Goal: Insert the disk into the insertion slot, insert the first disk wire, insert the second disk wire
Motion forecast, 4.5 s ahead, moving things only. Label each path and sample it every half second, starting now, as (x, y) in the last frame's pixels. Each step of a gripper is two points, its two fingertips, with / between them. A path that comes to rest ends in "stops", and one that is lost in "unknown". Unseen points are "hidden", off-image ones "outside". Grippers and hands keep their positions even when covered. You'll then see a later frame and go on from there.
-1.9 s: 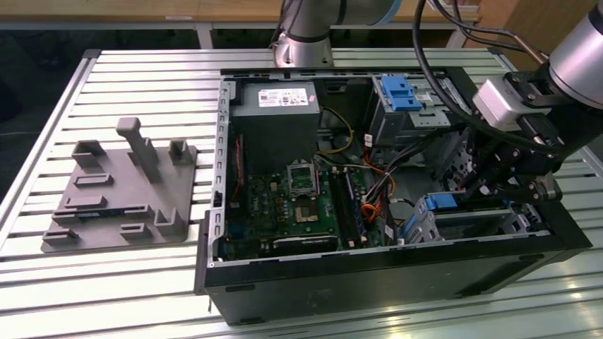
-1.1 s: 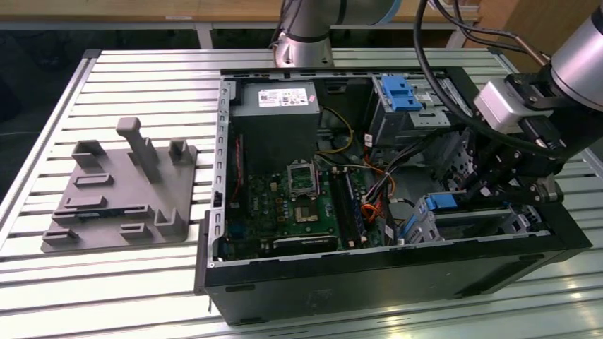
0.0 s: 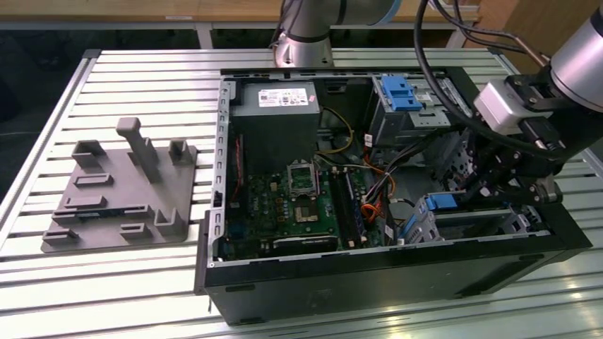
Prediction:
gripper: (466, 192)/(470, 198) (466, 192)/(470, 199) (465, 193)/(469, 199) (465, 193)/(469, 200) (463, 187)/(473, 204) (466, 177)/(480, 201) (471, 171)/(486, 195) (476, 163)/(491, 188) (482, 152)/(498, 177) (487, 147)/(501, 169)

